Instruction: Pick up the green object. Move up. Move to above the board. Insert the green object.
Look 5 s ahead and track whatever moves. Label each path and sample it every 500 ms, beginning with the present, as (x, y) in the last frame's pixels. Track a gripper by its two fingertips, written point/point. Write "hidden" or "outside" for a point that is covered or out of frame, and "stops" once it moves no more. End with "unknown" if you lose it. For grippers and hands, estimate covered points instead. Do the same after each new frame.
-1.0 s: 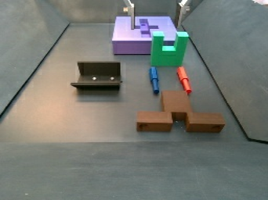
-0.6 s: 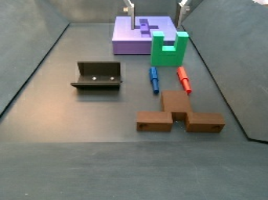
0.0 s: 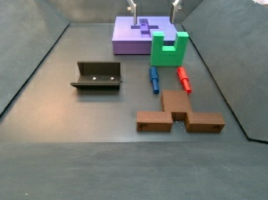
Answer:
green U-shaped block: (169, 49) (169, 49) (169, 49) (169, 49) (167, 48) (166, 47) (165, 46) (164, 39) (168, 14) hidden hidden
gripper: (135, 22)/(169, 22) (135, 28)/(163, 28) (138, 37)/(166, 36) (141, 42)/(168, 41) (148, 40)/(160, 39) (147, 39)/(159, 38) (146, 39)/(158, 39) (145, 28)/(158, 28) outside outside outside

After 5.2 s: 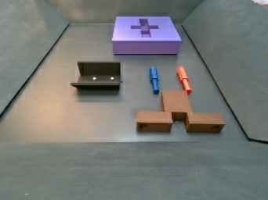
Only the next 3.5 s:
green U-shaped block: hidden hidden hidden (144, 4) (145, 12) (146, 14) (145, 14) (147, 17)
gripper: outside outside outside outside (128, 2)/(139, 3) (131, 3)/(141, 4) (127, 4)/(138, 5) (132, 7)/(142, 8)

